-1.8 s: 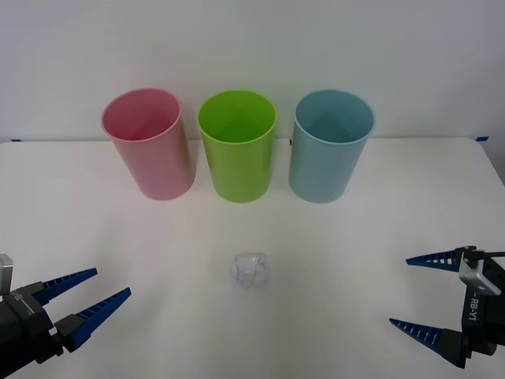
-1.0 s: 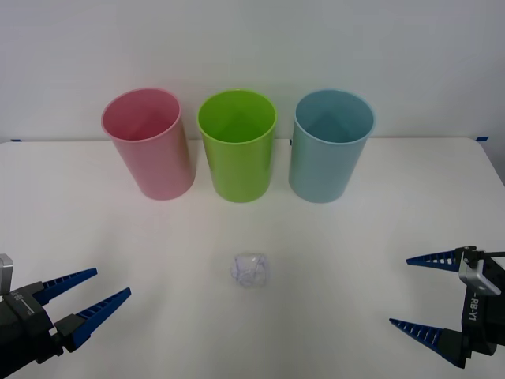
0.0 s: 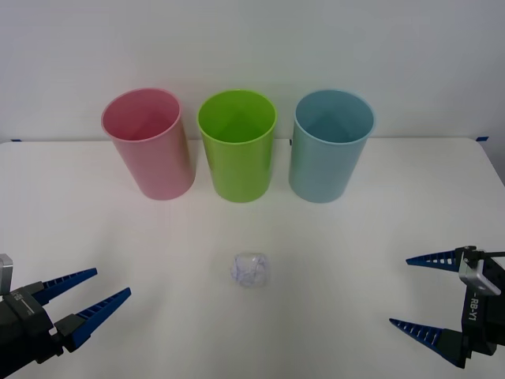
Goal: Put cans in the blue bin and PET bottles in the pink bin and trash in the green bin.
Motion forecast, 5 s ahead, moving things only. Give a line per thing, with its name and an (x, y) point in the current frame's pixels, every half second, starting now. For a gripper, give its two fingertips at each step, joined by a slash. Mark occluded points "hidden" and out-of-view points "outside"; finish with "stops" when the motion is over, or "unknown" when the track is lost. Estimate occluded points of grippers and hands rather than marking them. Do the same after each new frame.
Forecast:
robot's left gripper: (126, 293)/(96, 273) (133, 300)/(103, 278) (142, 303)/(110, 280) (162, 305)/(128, 280) (179, 321)/(146, 289) (171, 312)/(141, 275) (185, 313)/(156, 275) (201, 290)/(173, 253) (225, 296)/(196, 259) (236, 296)/(207, 260) (254, 288)/(223, 254)

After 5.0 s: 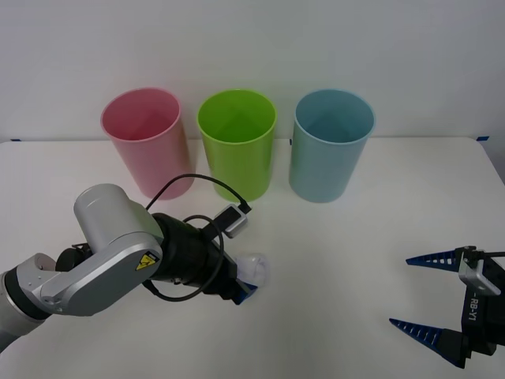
crumpled white paper ball: (250, 269) (250, 269) (250, 269) (250, 269) (250, 269) (250, 269) (251, 268) (252, 266) (255, 259) (248, 252) (238, 235)
robot's left gripper: (254, 288)/(223, 254) (261, 287)/(230, 254) (269, 288)/(237, 256) (267, 288)/(235, 256) (268, 289)/(236, 257) (268, 286)/(239, 257) (255, 273)/(249, 266) (257, 270)/(251, 264) (258, 264)/(252, 258) (259, 260)/(253, 255) (242, 247)/(236, 241)

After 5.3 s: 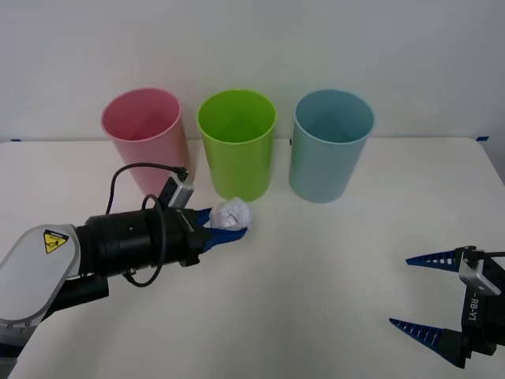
crumpled white paper ball: (231, 217) (216, 165) (201, 112) (194, 75) (207, 71) (220, 74) (226, 75) (228, 83) (229, 90) (224, 91) (224, 93)
robot's left gripper: (239, 223)/(235, 217) (234, 168)/(229, 162) (208, 110)/(202, 104) (204, 80)/(196, 76) (219, 71)/(212, 68) (234, 80)/(227, 77) (235, 78)/(229, 75) (240, 93)/(234, 90) (238, 94)/(231, 91) (231, 98)/(225, 95) (232, 96)/(226, 93)

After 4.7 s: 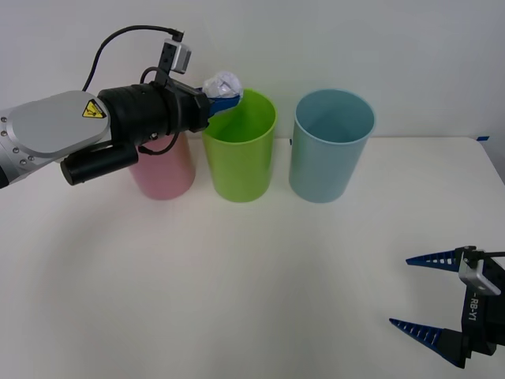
crumpled white paper ball: (223, 92) (225, 93) (228, 95) (232, 102) hidden hidden hidden hidden hidden hidden hidden
robot's left gripper: (232, 97)/(225, 94) (233, 96)/(226, 93) (237, 99)/(231, 96) (243, 100)/(229, 95) (255, 102)/(219, 89) (255, 97)/(219, 84) (260, 89)/(222, 76) (259, 49)/(219, 40) (236, 17)/(196, 8) (200, 73)/(163, 53) (160, 141)/(126, 117)

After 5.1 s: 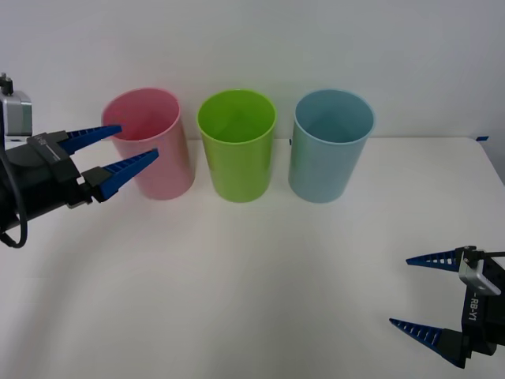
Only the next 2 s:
robot's left gripper: (155, 151)/(122, 127) (143, 221)/(114, 198) (147, 260)/(120, 236) (156, 283)/(127, 257) (160, 280)/(130, 256)

